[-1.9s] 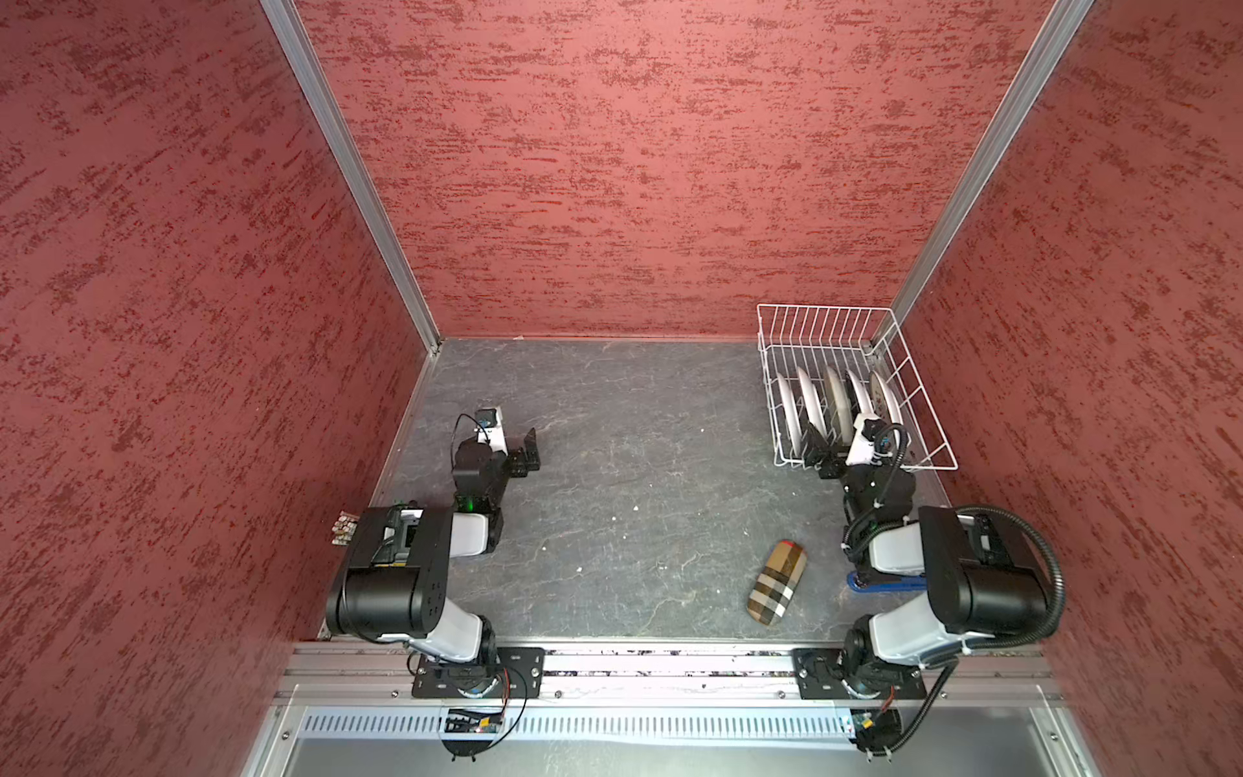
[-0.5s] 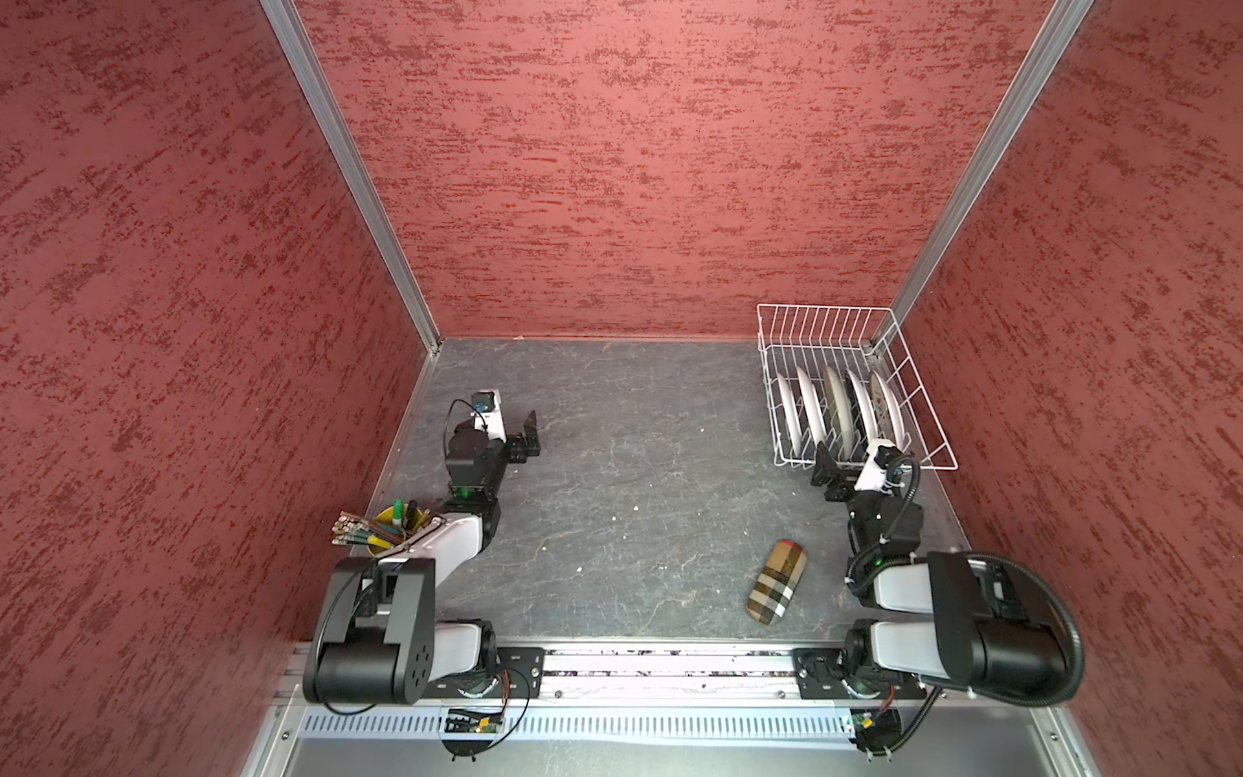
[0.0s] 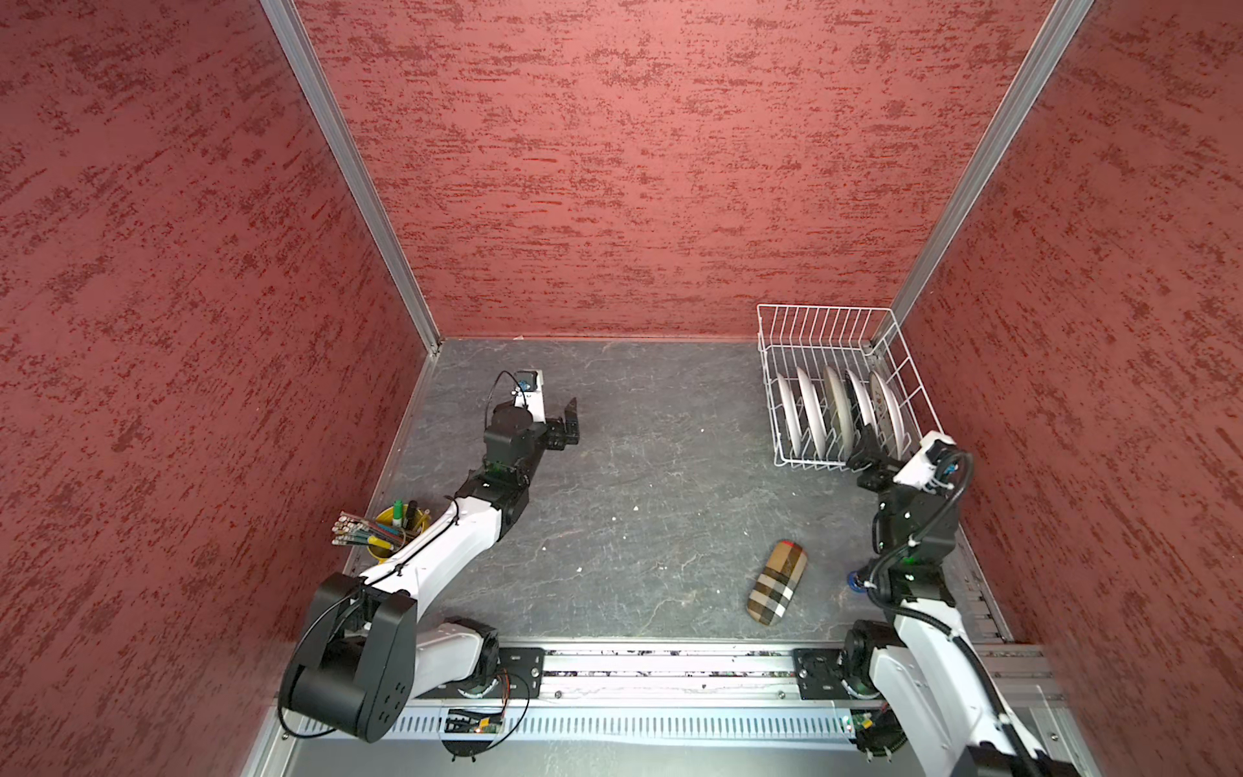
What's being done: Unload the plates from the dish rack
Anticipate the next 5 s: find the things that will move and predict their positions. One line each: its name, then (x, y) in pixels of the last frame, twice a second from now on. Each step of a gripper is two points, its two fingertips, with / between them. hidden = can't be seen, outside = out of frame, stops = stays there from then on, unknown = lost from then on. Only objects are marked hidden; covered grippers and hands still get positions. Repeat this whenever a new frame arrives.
robot's left gripper: (525, 398)/(573, 401) (553, 422)/(596, 421) stops
robot's right gripper: (866, 426)/(918, 444) (858, 408)/(910, 429) (852, 399)/(908, 413) (832, 405)/(878, 406) (838, 404)/(869, 400) (835, 401)/(866, 397) (821, 399)/(849, 395) (822, 401)/(844, 397) (832, 400)/(849, 397) (838, 399)/(848, 397) (846, 398)/(851, 397)

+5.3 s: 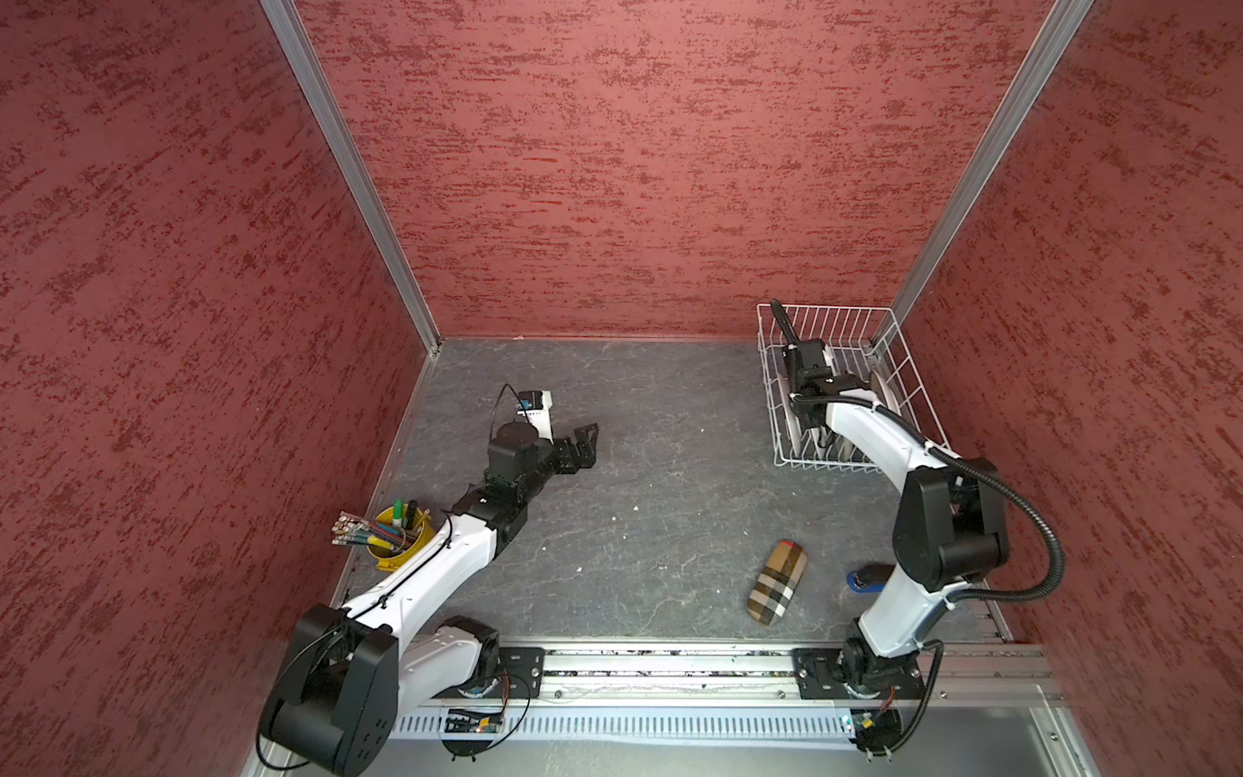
plain grey plate: (837, 408) (835, 401) (832, 395) (826, 385) (819, 368) (808, 340) (774, 333) (718, 358) (671, 379) (647, 388) (641, 390)
robot's left gripper: (554, 430)/(596, 428) (554, 430)/(597, 428) (554, 430)/(597, 428) (556, 431)/(598, 428) (558, 433)/(600, 430) (563, 432)/(601, 426) (554, 422)/(585, 412) (579, 402)/(602, 393) (590, 395)/(607, 382) (600, 394)/(609, 385) (601, 389)/(603, 388)
robot's right gripper: (844, 399)/(848, 398) (843, 400)/(847, 398) (844, 395)/(848, 393) (845, 379)/(849, 377) (836, 365)/(841, 363) (851, 331)/(856, 329) (793, 339)/(798, 339) (735, 376)/(738, 377) (701, 387)/(703, 389) (682, 390)/(683, 391) (675, 383)/(680, 389)

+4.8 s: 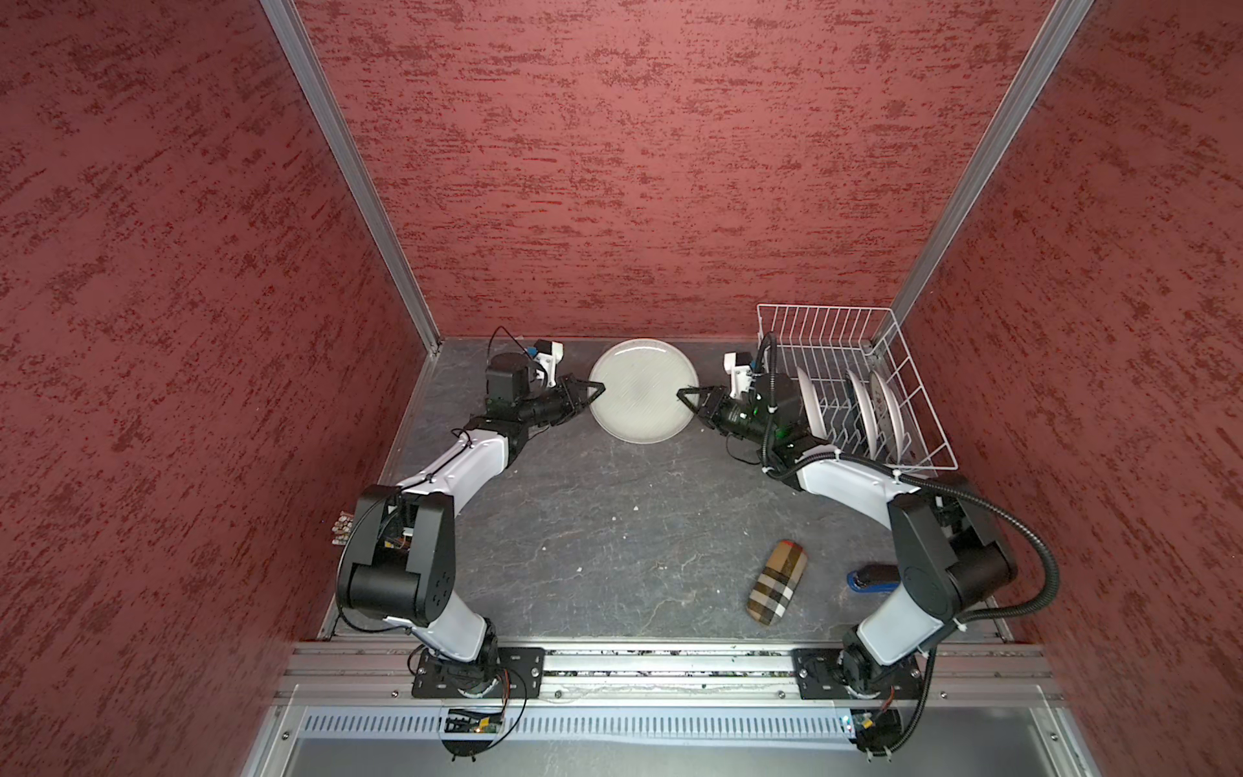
plain grey plate: (643, 390) (637, 390) (600, 400) (560, 416) (540, 414) stops
robot's left gripper: (602, 388)/(603, 387) (595, 392)/(596, 390) (562, 408)/(563, 406) (527, 436)/(529, 433) (514, 440)/(515, 437) (514, 445)/(514, 443) (514, 441)/(515, 424) (515, 448)/(516, 421) (517, 451)/(518, 423) (527, 449)/(529, 421) (557, 412)/(575, 392)
robot's right gripper: (678, 392)/(680, 393) (678, 375)/(688, 386) (709, 358)/(731, 368) (710, 362)/(732, 373) (711, 365)/(735, 375) (711, 366)/(735, 376) (711, 367)/(735, 377) (716, 367)/(741, 377) (764, 359)/(795, 369) (841, 360)/(890, 369) (845, 377)/(895, 382)

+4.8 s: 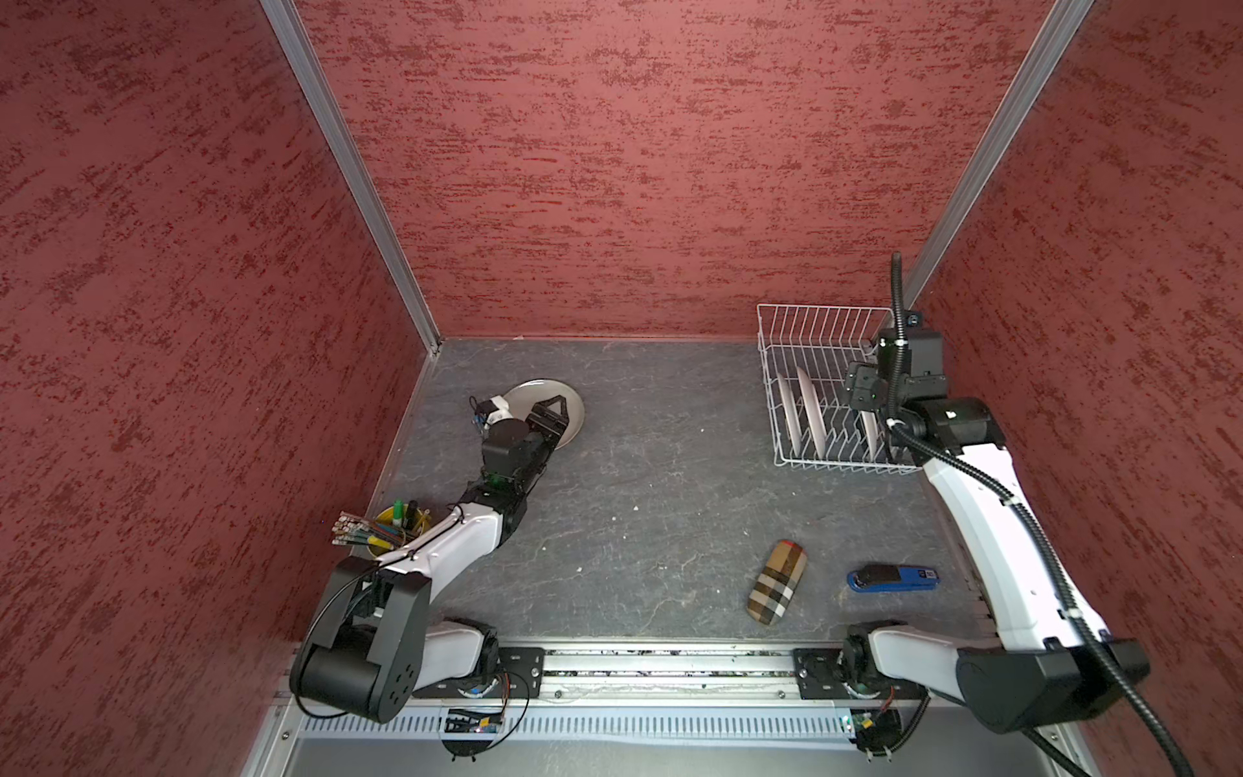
robot's left gripper: (549, 423)/(562, 399) (569, 427)/(589, 407) (572, 427)/(590, 407) (570, 424)/(587, 404) (571, 425)/(588, 405) (573, 422)/(588, 401) stops
robot's right gripper: (857, 376)/(908, 383) (823, 388)/(869, 387) (806, 389)/(850, 382) (804, 393)/(845, 384) (802, 392)/(841, 383) (800, 403)/(833, 394) (803, 410)/(825, 403) (810, 406)/(820, 403) (817, 404)/(822, 403) stops

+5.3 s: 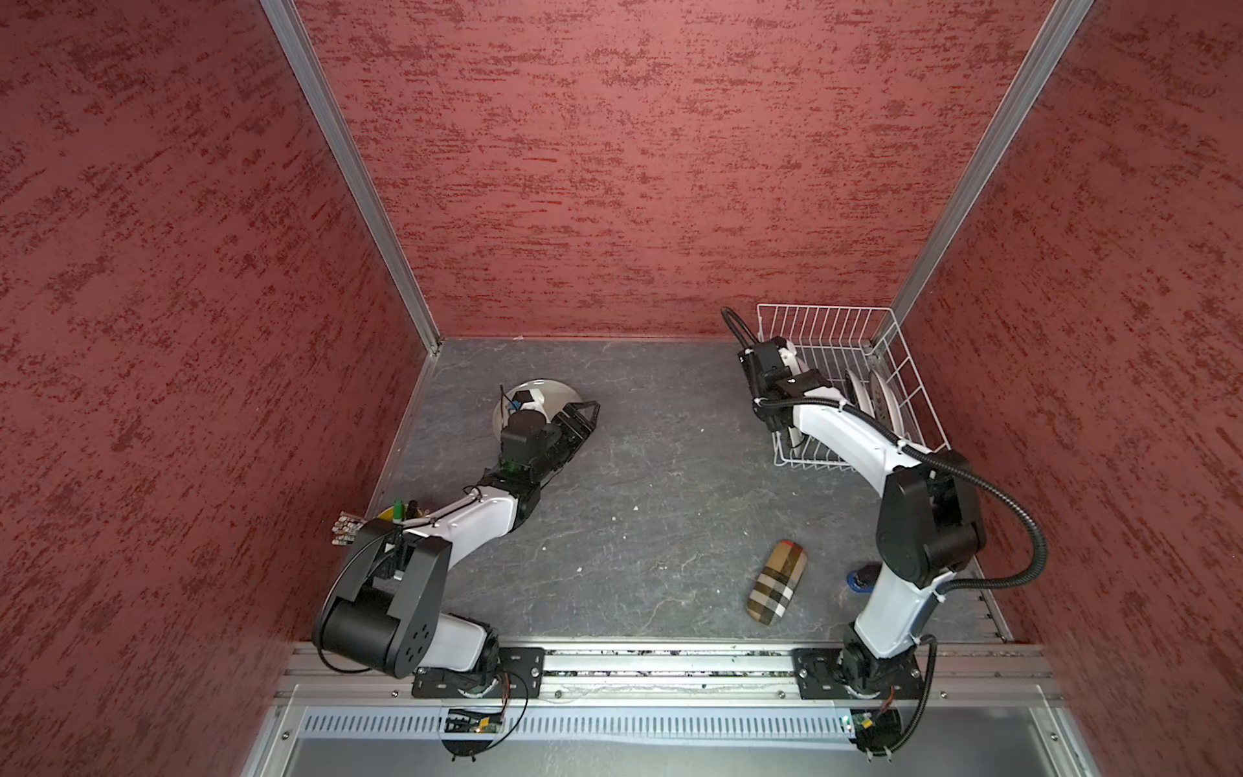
white plate with orange sunburst: (802, 385) (809, 370) (818, 346) (792, 322) (721, 361) (684, 375) (666, 388) (658, 390) (643, 396) (637, 416) (645, 420)
robot's left gripper: (582, 426)/(598, 405) (586, 423)/(602, 404) (588, 417)/(606, 400) (599, 408)/(614, 391) (616, 401)/(627, 386) (619, 399)/(628, 385) (620, 398)/(626, 387) (621, 399)/(621, 398) (606, 407)/(607, 406) (601, 425)/(602, 424) (611, 429)/(612, 428)
robot's right gripper: (818, 391)/(820, 389) (825, 378)/(828, 377) (855, 349)/(859, 348) (824, 331)/(828, 331) (754, 369)/(756, 370) (715, 382)/(717, 383) (696, 395)/(698, 396) (686, 389)/(696, 395) (690, 378)/(716, 393) (713, 366)/(745, 378) (724, 370)/(760, 381)

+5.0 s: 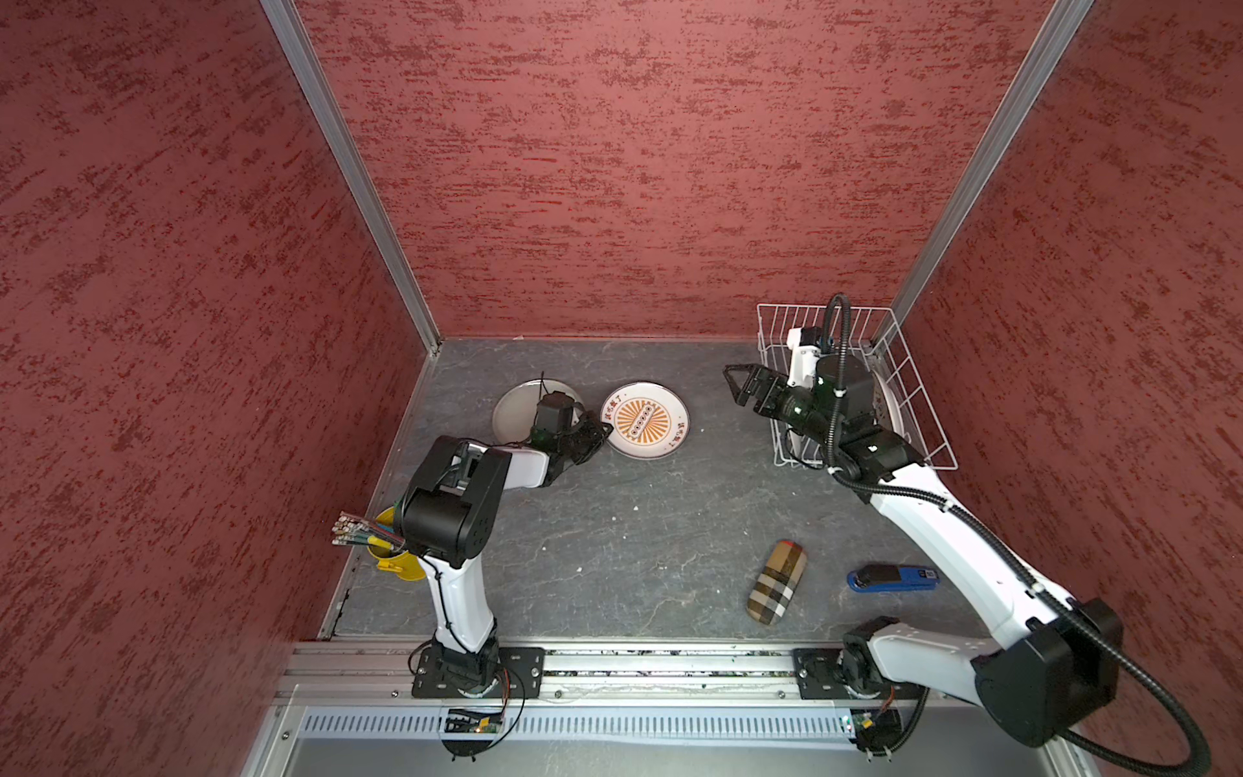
robot's right gripper: (724, 370)/(760, 381) (728, 372)/(764, 384) (732, 373)/(768, 385) (735, 375)/(773, 387) (745, 378)/(785, 390) (787, 387)/(837, 400) (832, 390)/(891, 394) (841, 393)/(893, 384) (841, 394)/(874, 383) (846, 393)/(865, 386) (851, 396)/(867, 390)

